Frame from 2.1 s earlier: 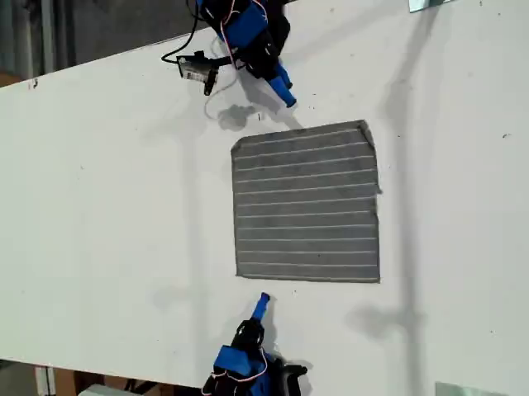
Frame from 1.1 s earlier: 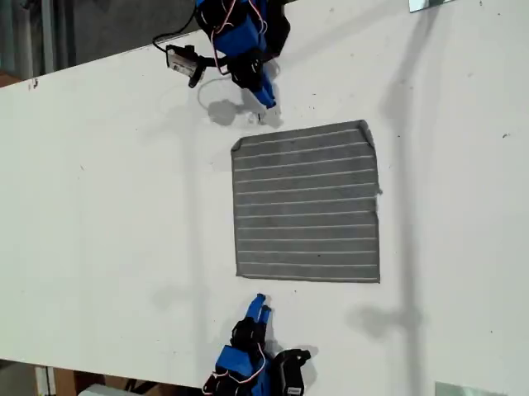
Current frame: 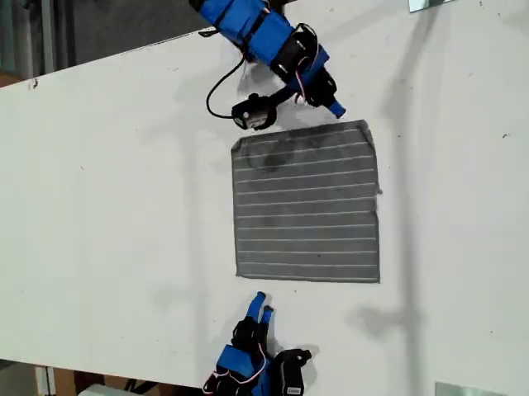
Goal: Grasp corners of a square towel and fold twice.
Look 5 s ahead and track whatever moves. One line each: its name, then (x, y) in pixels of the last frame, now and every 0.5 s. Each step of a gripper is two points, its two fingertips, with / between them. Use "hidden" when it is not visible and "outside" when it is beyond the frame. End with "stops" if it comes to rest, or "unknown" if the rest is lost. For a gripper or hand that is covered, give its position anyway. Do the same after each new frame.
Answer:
right gripper: (341, 115)/(335, 111) (352, 123)/(343, 118) (363, 131)/(351, 124) (373, 138)/(359, 130) (371, 136)/(361, 131) (369, 134)/(364, 131) stops
left gripper: (261, 294)/(269, 308) (262, 294)/(270, 308) (263, 294)/(271, 308) (266, 293)/(272, 308) (283, 288)/(286, 305) (304, 283)/(302, 302) (351, 276)/(346, 291) (372, 265)/(367, 278) (380, 261)/(374, 277) (386, 259)/(378, 276) (372, 269)/(369, 273)

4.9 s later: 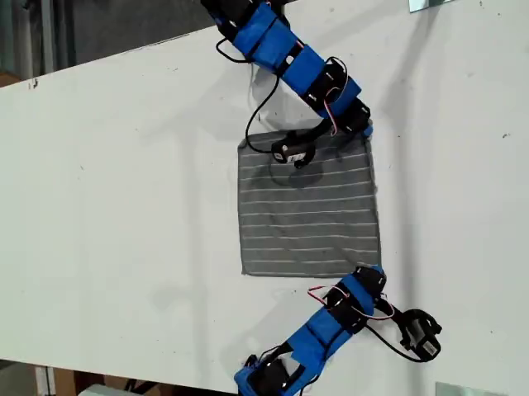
gray striped towel: (308, 202) (297, 202) (293, 203) (285, 203) (274, 202) (268, 203) (264, 205) stops
right gripper: (369, 134)/(364, 131) (360, 133)/(356, 131) (345, 137)/(341, 135) (333, 133)/(330, 132) (299, 134)/(297, 131) (263, 140)/(263, 136) (247, 144)/(250, 139) (242, 142)/(245, 138) (249, 142)/(252, 137) (256, 143)/(258, 137) (267, 142)/(269, 136)
left gripper: (378, 268)/(375, 273) (355, 270)/(352, 274) (338, 270)/(337, 275) (323, 277)/(322, 282) (288, 266)/(287, 273) (262, 267)/(262, 274) (246, 276)/(247, 280) (244, 265)/(246, 270) (242, 258)/(244, 264) (251, 261)/(253, 266) (260, 263)/(261, 269)

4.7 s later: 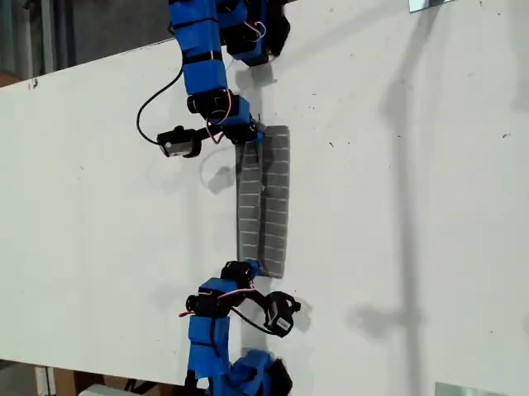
gray striped towel: (263, 201) (262, 201) (262, 200) (264, 200) (265, 200) (265, 200) (264, 199) (260, 190) (250, 175) (238, 148) (235, 158)
right gripper: (258, 143)/(260, 137) (272, 141)/(273, 136) (283, 140)/(283, 134) (276, 139)/(270, 126) (269, 138)/(260, 120) (268, 143)/(261, 127) (264, 145)/(262, 138) (252, 136)/(251, 131) (238, 122)/(238, 118) (226, 93)/(226, 85) (216, 122)/(217, 116)
left gripper: (254, 262)/(255, 267) (264, 264)/(264, 270) (271, 266)/(271, 273) (267, 265)/(265, 282) (263, 264)/(260, 290) (262, 266)/(261, 293) (265, 271)/(262, 298) (267, 271)/(264, 297) (269, 269)/(267, 295) (270, 268)/(268, 294) (273, 267)/(270, 292)

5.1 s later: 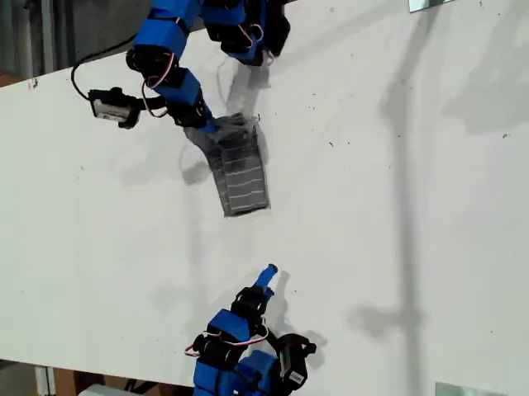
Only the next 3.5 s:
gray striped towel: (234, 162) (235, 169) (236, 177) stops
right gripper: (213, 131)/(214, 125) (224, 161)/(224, 156) (235, 191)/(233, 186) (229, 205)/(222, 190) (246, 162)/(242, 146) (260, 124)/(260, 109) (267, 115)/(268, 100) (270, 114)/(270, 99)
left gripper: (274, 266)/(271, 292) (276, 266)/(274, 292) (278, 266)/(276, 291) (279, 270)/(277, 295) (268, 286)/(270, 309) (256, 296)/(263, 313) (254, 295)/(261, 309) (268, 296)/(267, 309)

